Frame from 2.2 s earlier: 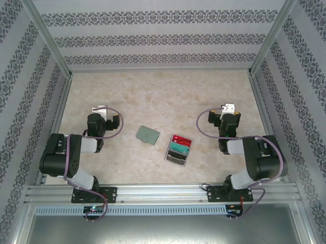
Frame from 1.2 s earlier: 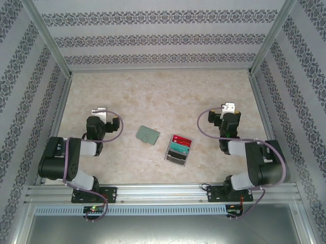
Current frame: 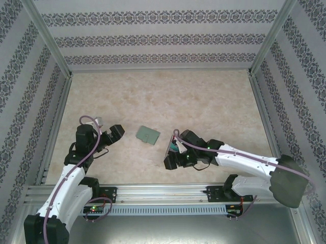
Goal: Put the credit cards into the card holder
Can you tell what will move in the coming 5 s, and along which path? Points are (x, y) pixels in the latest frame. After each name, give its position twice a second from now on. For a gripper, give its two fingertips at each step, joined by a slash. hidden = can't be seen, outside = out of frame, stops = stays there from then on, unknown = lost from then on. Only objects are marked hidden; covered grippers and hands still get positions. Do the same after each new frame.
green card holder wallet: (148, 135) (148, 135) (145, 134) (144, 134) (146, 136) (161, 146) (165, 148) (166, 147) stops
clear tray of cards: (178, 149) (175, 136) (166, 119) (164, 112) stops
robot's left gripper: (112, 135)/(124, 129) (117, 137)/(128, 130) (123, 139)/(136, 134) (113, 139)/(127, 132) (103, 138)/(119, 130) (120, 137)/(133, 133) (150, 146)/(159, 144) (159, 148)/(163, 146) (162, 144)/(162, 144) stops
robot's right gripper: (166, 166)/(178, 164) (164, 150)/(176, 149) (153, 129)/(165, 129) (148, 125)/(158, 124) (136, 140)/(141, 138) (168, 155)/(173, 153) (173, 145)/(177, 146) (171, 148)/(174, 149) (172, 148)/(175, 148) (166, 145)/(172, 145) (168, 144)/(170, 144)

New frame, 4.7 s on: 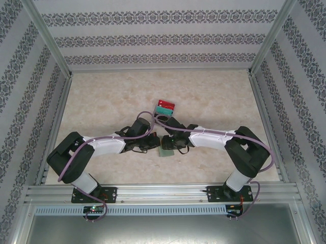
robot's left gripper: (160, 144)/(160, 144) (160, 143)/(160, 143) (158, 146)/(158, 146) (158, 145)/(158, 145) (158, 145)/(158, 145) (152, 145)/(157, 144) (144, 129)/(155, 125) (149, 128)/(158, 121) (155, 125)/(159, 122) (162, 123)/(166, 120) (144, 122)/(151, 118)
robot's right gripper: (165, 146)/(171, 145) (174, 142)/(175, 142) (182, 145)/(185, 145) (174, 137)/(175, 137) (171, 146)/(171, 146) (174, 145)/(177, 145) (171, 100)/(183, 102) (162, 103)/(171, 106) (167, 114)/(175, 116) (178, 108)/(188, 110) (164, 111)/(170, 109)

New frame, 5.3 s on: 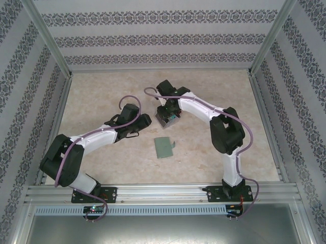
clear tray of cards: (169, 115) (168, 114) (169, 114) (170, 113) (172, 112) (174, 111) stops
black credit card: (166, 117) (165, 116) (165, 116) (165, 115) (166, 113) (170, 106) (167, 107) (167, 106) (169, 112) (170, 122) (176, 136)
robot's left gripper: (142, 124)/(149, 120) (140, 124)/(147, 120) (140, 124)/(148, 120) (140, 125)/(148, 121) (140, 125)/(148, 121) (145, 124)/(154, 119) (161, 111)/(168, 106) (165, 108)/(166, 107) (169, 106)/(169, 106) (157, 115)/(163, 110) (148, 136)/(159, 133)
robot's right gripper: (163, 115)/(169, 113) (164, 118)/(170, 114) (166, 115)/(171, 111) (168, 114)/(171, 112) (170, 112)/(170, 111) (172, 107)/(172, 107) (170, 109)/(170, 109) (172, 108)/(172, 108) (171, 104)/(172, 106) (176, 110)/(176, 110) (175, 139)/(175, 139)

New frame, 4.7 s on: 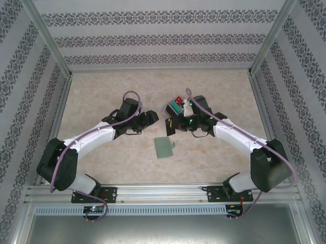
green card holder wallet: (164, 147) (164, 147) (164, 147) (163, 147) (162, 147) (160, 147) (165, 146) (172, 145) (176, 144) stops
black credit card: (171, 127) (180, 143) (181, 145) (181, 145) (180, 144) (180, 144) (186, 142) (187, 141) (188, 140) (187, 139) (183, 140)
robot's left gripper: (148, 124)/(158, 119) (152, 137)/(164, 135) (156, 141)/(174, 142) (152, 142)/(169, 144) (150, 139)/(164, 141) (145, 145)/(149, 145) (152, 144)/(152, 144) (163, 141)/(163, 141) (164, 142)/(164, 142) stops
robot's right gripper: (171, 125)/(171, 125) (180, 142)/(180, 142) (182, 144)/(182, 144) (182, 144)/(182, 144) (182, 143)/(182, 143) (182, 143)/(182, 143) (185, 142)/(185, 142) (188, 136)/(189, 137) (190, 137)/(190, 137) (188, 139)/(189, 139) (178, 139)/(179, 139)

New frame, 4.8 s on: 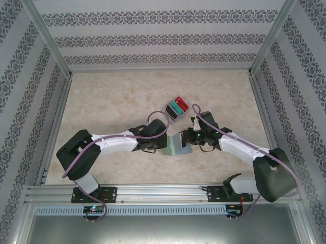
black credit card: (185, 139) (181, 141) (177, 142) (186, 138) (190, 141) (185, 141) (179, 140) (172, 141) (174, 142) stops
robot's left gripper: (164, 143)/(164, 143) (164, 142)/(166, 142) (150, 143)/(164, 140) (159, 144)/(166, 143) (161, 143)/(165, 143) (162, 143)/(165, 143) (162, 144)/(164, 144) (162, 144)/(164, 143) (161, 144)/(163, 144) (159, 144)/(164, 144) (153, 141)/(163, 140)
robot's right gripper: (183, 138)/(183, 138) (176, 141)/(177, 141) (176, 142)/(176, 142) (185, 137)/(185, 137) (191, 139)/(192, 139) (186, 140)/(187, 140) (179, 138)/(180, 138) (173, 139)/(174, 140) (177, 130)/(178, 130) (176, 142)/(176, 143) (175, 142)/(176, 142)

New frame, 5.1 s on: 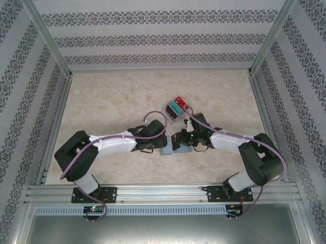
black credit card: (176, 142) (178, 143) (175, 143) (172, 143) (173, 143) (173, 144) (172, 144) (175, 145) (170, 145) stops
robot's right gripper: (176, 140)/(176, 140) (178, 141)/(178, 141) (176, 141)/(176, 142) (172, 142)/(173, 142) (172, 141)/(176, 143) (174, 143)/(177, 144) (172, 142)/(178, 143) (176, 143)/(180, 144) (172, 144)/(175, 144) (169, 144)/(174, 145) (181, 124)/(189, 126)

